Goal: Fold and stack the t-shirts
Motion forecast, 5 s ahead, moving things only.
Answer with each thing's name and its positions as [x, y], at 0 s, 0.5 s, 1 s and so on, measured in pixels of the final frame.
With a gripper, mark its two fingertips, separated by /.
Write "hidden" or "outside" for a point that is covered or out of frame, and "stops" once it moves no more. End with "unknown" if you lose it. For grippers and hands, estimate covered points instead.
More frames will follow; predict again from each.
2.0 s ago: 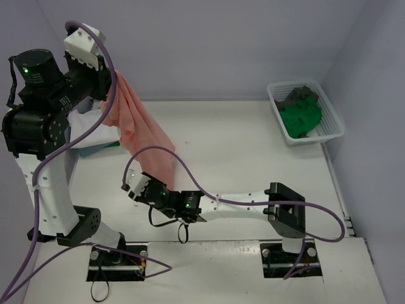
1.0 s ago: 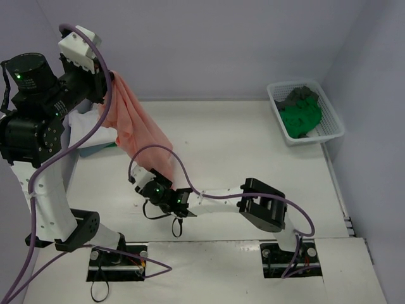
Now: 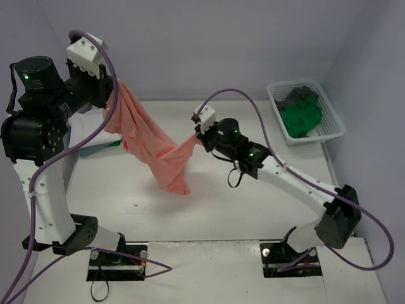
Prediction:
salmon pink t-shirt: [152, 141] [172, 139] [179, 159] [187, 178] [195, 186] [204, 169] [208, 156] stops
robot's left gripper: [117, 80]/[117, 80] [115, 82]/[115, 82] [118, 125]/[118, 125] [121, 142]/[121, 142] [151, 117]/[151, 117] [159, 110]/[159, 110] [159, 98]/[159, 98] [151, 97]/[165, 105] [152, 111]/[167, 122] [150, 143]/[164, 153] [154, 155]/[166, 165]
robot's right gripper: [196, 135]/[196, 135] [241, 121]/[241, 121] [299, 114]/[299, 114] [295, 119]/[295, 119] [267, 134]/[267, 134] [265, 123]/[265, 123] [262, 113]/[262, 112] [249, 128]/[260, 121] [247, 147]/[250, 144] [250, 161]/[250, 160] [254, 174]/[254, 174]

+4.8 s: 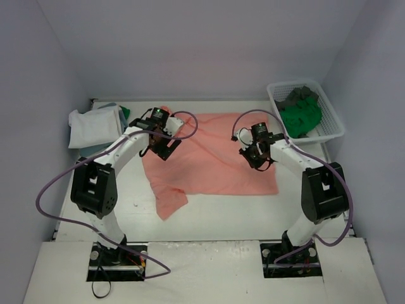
robot's left gripper: [152, 147]/[165, 158] [153, 161]/[165, 171] [152, 174]/[163, 184] [146, 182]/[157, 192] [149, 159]/[161, 170] [146, 169]/[157, 183] [146, 170]/[157, 184] [145, 169]/[156, 183] [147, 165]/[159, 179] [162, 191]/[166, 208] [164, 205]/[167, 222]
robot's right gripper: [252, 167]/[252, 167] [256, 179]/[256, 179] [257, 183]/[257, 183] [260, 185]/[263, 183] [260, 171]/[267, 163] [276, 199]/[280, 188] [279, 207]/[281, 195] [272, 203]/[273, 191] [271, 198]/[271, 197] stops

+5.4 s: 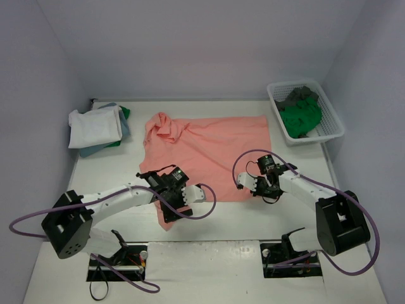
salmon pink t-shirt: [205, 163] [204, 163] [203, 163] [203, 160] [204, 154] [206, 148] [211, 150] stops
robot's left gripper: [171, 202]/[174, 219] [173, 211]/[174, 218] [173, 214]/[173, 214] [164, 192]/[164, 192] [148, 180]/[148, 180] [148, 153]/[148, 153] [148, 151]/[149, 152] [154, 168]/[156, 171] [165, 165]/[171, 174] [174, 170]/[179, 180] [169, 175]/[174, 184]
robot's right gripper: [268, 197]/[268, 197] [268, 197]/[268, 197] [267, 194]/[267, 194] [265, 182]/[265, 182] [271, 173]/[271, 173] [283, 144]/[283, 144] [280, 163]/[280, 163] [276, 171]/[276, 171] [273, 173]/[273, 173] stops

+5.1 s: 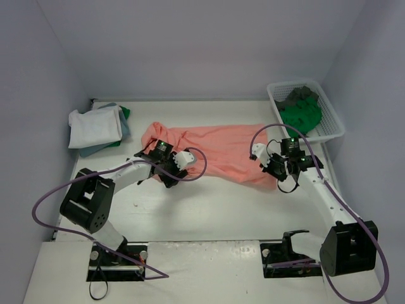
salmon pink t-shirt: [210, 153] [210, 153] [210, 153] [210, 153] [210, 153] [209, 154] [207, 157] [205, 162] [201, 167] stops
robot's left gripper: [171, 175]/[175, 183] [171, 170]/[176, 178] [172, 156]/[177, 165] [173, 163]/[179, 172] [174, 171]/[180, 181] [174, 168]/[174, 169] [173, 162]/[173, 162] [172, 193]/[172, 195] [171, 204]/[172, 209] [174, 202]/[175, 214] [179, 209]/[181, 222]

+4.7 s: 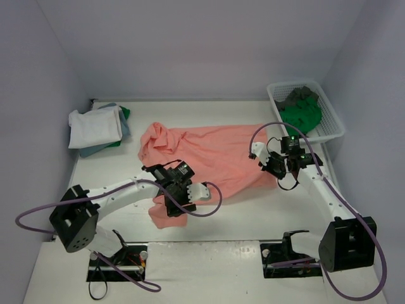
salmon pink t-shirt: [201, 167] [201, 167] [201, 167] [203, 164] [205, 160] [205, 157] [204, 155] stops
robot's left gripper: [176, 203]/[178, 215] [181, 211]/[182, 221] [183, 213]/[183, 213] [181, 212]/[181, 212] [180, 183]/[180, 183] [173, 167]/[173, 167] [176, 154]/[176, 154] [170, 151]/[172, 157] [170, 140]/[173, 148] [163, 117]/[169, 126] [160, 121]/[166, 129]
robot's right gripper: [269, 172]/[269, 172] [269, 171]/[269, 171] [269, 170]/[269, 170] [270, 168]/[270, 168] [268, 165]/[268, 165] [267, 160]/[267, 160] [266, 155]/[266, 155] [262, 159]/[265, 154] [262, 150]/[268, 143] [257, 133]/[265, 124] [253, 130]/[261, 122]

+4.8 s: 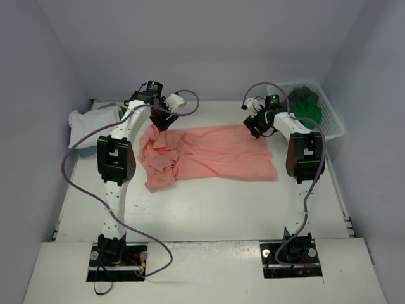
robot's left gripper: [161, 121]/[167, 129] [161, 123]/[167, 131] [160, 128]/[165, 135] [159, 131]/[164, 140] [159, 140]/[163, 148] [163, 142]/[166, 150] [164, 142]/[167, 149] [165, 145]/[166, 146] [165, 138]/[165, 138] [164, 128]/[164, 129] [160, 117]/[160, 117]
robot's right gripper: [253, 134]/[261, 126] [253, 131]/[260, 124] [255, 131]/[255, 130] [252, 132]/[258, 126] [255, 130]/[255, 130] [254, 130]/[254, 130] [254, 130]/[254, 130] [253, 130]/[253, 130] [250, 131]/[250, 131] [251, 131]/[251, 131] [259, 132]/[259, 132]

